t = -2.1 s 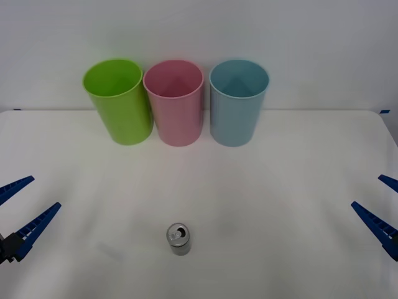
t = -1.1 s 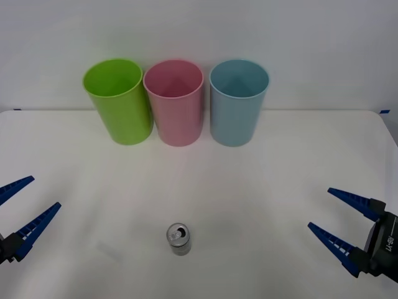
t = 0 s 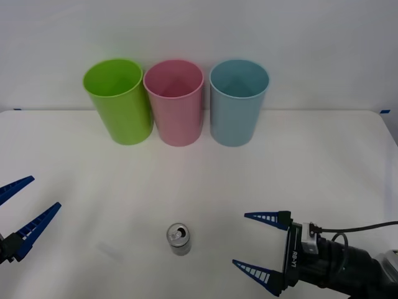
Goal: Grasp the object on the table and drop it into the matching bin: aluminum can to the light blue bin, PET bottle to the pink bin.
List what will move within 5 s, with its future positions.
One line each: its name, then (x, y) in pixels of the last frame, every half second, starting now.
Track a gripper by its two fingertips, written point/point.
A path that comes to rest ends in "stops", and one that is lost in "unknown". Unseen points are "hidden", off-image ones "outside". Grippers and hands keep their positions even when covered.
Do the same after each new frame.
aluminum can: (178, 239) (178, 239) (178, 239) (178, 239) (178, 239) (178, 239) (177, 240) (177, 238) (193, 230) (225, 213) (258, 176)
robot's right gripper: (236, 258)/(247, 215) (205, 263)/(217, 221) (182, 264)/(197, 222) (169, 260)/(186, 220) (159, 258)/(176, 219) (159, 256)/(176, 217) (163, 245)/(169, 230) (165, 237)/(167, 234) (179, 229)/(181, 225) (215, 209)/(217, 206) (244, 168)/(246, 166)

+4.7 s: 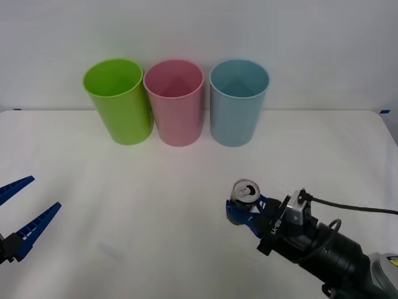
aluminum can: (243, 202) (267, 153) (276, 104) (280, 61) (262, 50) (249, 46) (244, 54) hidden hidden hidden hidden
robot's right gripper: (229, 194)/(231, 192) (256, 140)/(258, 138) (274, 81)/(276, 80) (269, 50)/(271, 49) (252, 40)/(254, 39) (238, 37)/(241, 36) (232, 40)/(244, 36) (221, 49)/(254, 36) (229, 73)/(260, 56) (241, 117)/(269, 93) (258, 170)/(282, 139)

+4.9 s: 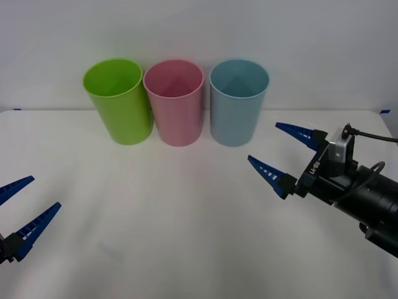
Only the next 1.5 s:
robot's right gripper: (252, 157)/(277, 127) (279, 201)/(301, 164) (308, 228)/(331, 191) (324, 233)/(350, 197)

